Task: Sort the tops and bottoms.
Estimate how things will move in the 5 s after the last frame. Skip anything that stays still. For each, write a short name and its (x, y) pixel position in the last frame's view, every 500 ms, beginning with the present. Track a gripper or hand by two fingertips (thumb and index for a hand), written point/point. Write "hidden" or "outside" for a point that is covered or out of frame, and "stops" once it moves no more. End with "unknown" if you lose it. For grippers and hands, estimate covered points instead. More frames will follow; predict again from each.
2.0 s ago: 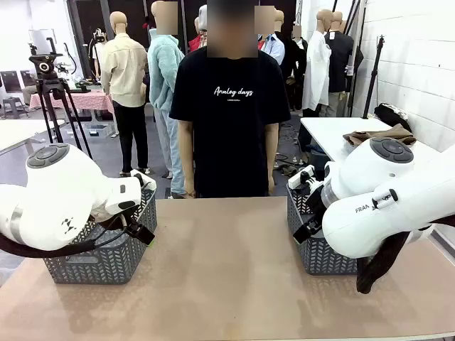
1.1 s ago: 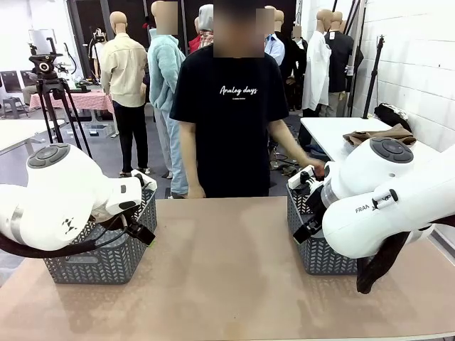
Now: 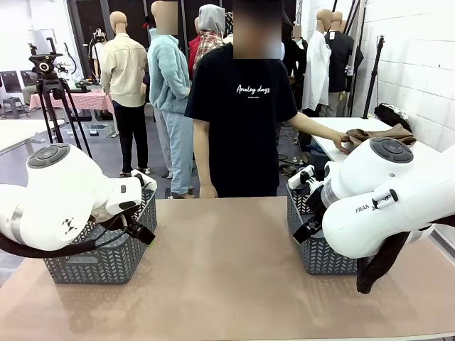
translucent plastic basket: (378, 149) (375, 149) (357, 144) (300, 149) (233, 157) (200, 154) (210, 158) (226, 207) (226, 215) (219, 203) (212, 151)
brown garment: (380, 137) (376, 137) (357, 128) (299, 131) (232, 138) (210, 139) (235, 178) (227, 242) (225, 254) stops
hand on the left: (216, 198)/(213, 207) (218, 198)/(214, 206) (243, 189)/(241, 196) (224, 167)/(225, 182) (192, 143)/(197, 168) (159, 126)/(164, 140) (182, 118)/(186, 119) (213, 152)/(222, 160) (213, 155)/(223, 164) (201, 142)/(210, 152) (183, 106)/(192, 111)
hand on the right: (350, 138)/(350, 151) (344, 136)/(346, 150) (326, 125)/(330, 138) (300, 126)/(302, 145) (273, 130)/(272, 157) (246, 115)/(245, 135) (232, 135)/(227, 155) outside outside outside (262, 183)/(262, 191)
robot's left gripper: (150, 244)/(128, 230) (150, 244)/(128, 230) (150, 244)/(128, 230) (150, 242)/(128, 228) (140, 213)/(116, 199) (134, 203)/(110, 190) (137, 206)/(113, 193) stops
robot's right gripper: (320, 225)/(298, 240) (320, 225)/(298, 240) (320, 225)/(298, 240) (320, 222)/(298, 237) (331, 192)/(307, 205) (340, 183)/(315, 194) stops

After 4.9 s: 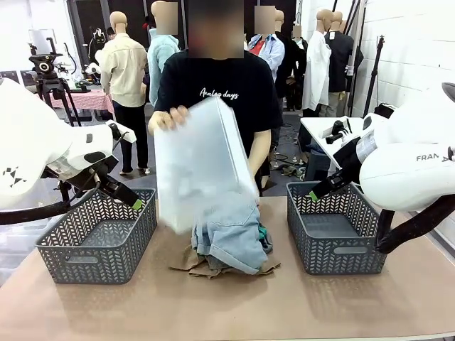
translucent plastic basket: (204, 163) (245, 102) hidden hidden hidden hidden hidden hidden hidden hidden hidden
hand on the left: (178, 110)/(187, 113) (203, 89)/(214, 102) (255, 124)/(263, 133) (250, 169)/(250, 176) (207, 193)/(202, 201) (204, 194)/(199, 203) (208, 194)/(204, 203) stops
hand on the right: (255, 199)/(257, 206) (290, 121)/(283, 133) (322, 128)/(326, 138) (338, 137)/(344, 146) (332, 149)/(339, 150) (305, 174)/(309, 179) (291, 185)/(293, 194) (287, 187)/(290, 195) stops

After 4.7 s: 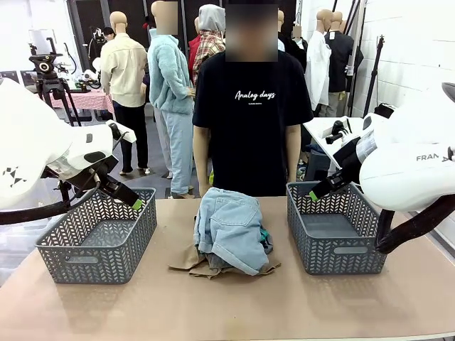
light blue denim shorts: (230, 230) (230, 230) (230, 230) (230, 230) (230, 230) (230, 230) (230, 230) (231, 231) (231, 232) (232, 233) (225, 209)
hand on the left: (210, 193)/(206, 202) (206, 193)/(202, 202) (202, 192)/(199, 200) (197, 189)/(196, 198) outside outside outside outside outside outside outside
hand on the right: (288, 188)/(290, 196) (283, 191)/(286, 199) (277, 191)/(279, 198) (270, 185)/(270, 192) outside outside outside outside outside outside outside
robot's left gripper: (137, 206)/(113, 192) (137, 206)/(113, 192) (138, 203)/(114, 190) (183, 193)/(160, 181) (212, 205)/(191, 194) (215, 205)/(194, 194) (232, 220)/(209, 211) (232, 223)/(209, 215) (229, 225)/(213, 221) (225, 224)/(220, 223) (223, 205)/(221, 204)

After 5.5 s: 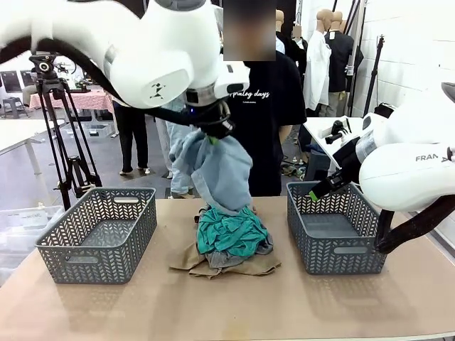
light blue denim shorts: (215, 169) (218, 163) (218, 165) (218, 165) (218, 165) (218, 165) (218, 165) (218, 165) (222, 164) (242, 161) (292, 165)
hand on the right: outside outside outside outside (349, 131)/(354, 141) (340, 137)/(342, 149) (331, 143)/(330, 156) (326, 142)/(330, 156) (326, 141)/(330, 157) (327, 141)/(330, 157) (330, 137)/(335, 151)
robot's left gripper: (213, 142)/(210, 141) (217, 131)/(214, 130) (216, 133)/(214, 131) (217, 133)/(214, 131) (217, 133)/(214, 131) (217, 133)/(214, 131) (217, 133)/(214, 131) (217, 133)/(214, 131) (217, 133)/(214, 131) (243, 128)/(241, 126) (300, 126)/(298, 124)
robot's right gripper: (338, 184)/(313, 196) (338, 184)/(313, 196) (338, 184)/(313, 196) (338, 184)/(313, 196) (338, 184)/(313, 196) (338, 184)/(313, 196) (338, 184)/(313, 196) (345, 176)/(319, 188) (415, 151)/(384, 161) (435, 154)/(401, 162) (433, 153)/(400, 161)

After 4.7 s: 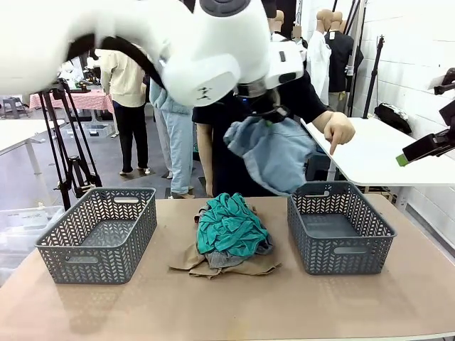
light blue denim shorts: (272, 153) (305, 172) (325, 191) (325, 208) (328, 222) stops
hand on the right: (328, 139)/(331, 154) (332, 135)/(337, 149) (328, 128)/(335, 140) (320, 121)/(327, 131) outside outside outside outside outside outside outside
robot's left gripper: (271, 120)/(269, 118) (313, 137)/(310, 136) (322, 158)/(320, 157) (323, 180)/(321, 179) (332, 201)/(329, 200) (333, 202)/(331, 201) (340, 201)/(326, 193) (350, 195)/(324, 184) (348, 201)/(322, 188) (348, 201)/(322, 188) (339, 194)/(310, 180)

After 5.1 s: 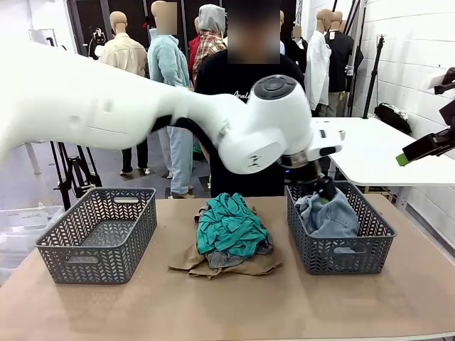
robot's left gripper: (330, 197)/(301, 182) (277, 206)/(242, 191) (279, 226)/(233, 210) (279, 227)/(231, 211) (220, 199)/(174, 190) (113, 174)/(61, 170) (108, 194)/(54, 195) (101, 190)/(48, 191) stops
robot's right gripper: (433, 153)/(400, 161) (433, 153)/(400, 161) (433, 153)/(400, 161) (433, 153)/(400, 161) (433, 153)/(400, 161) (431, 154)/(398, 162) (334, 172)/(310, 185) (270, 183)/(251, 198) (270, 180)/(250, 195) (261, 208)/(243, 224) (245, 214)/(228, 228)

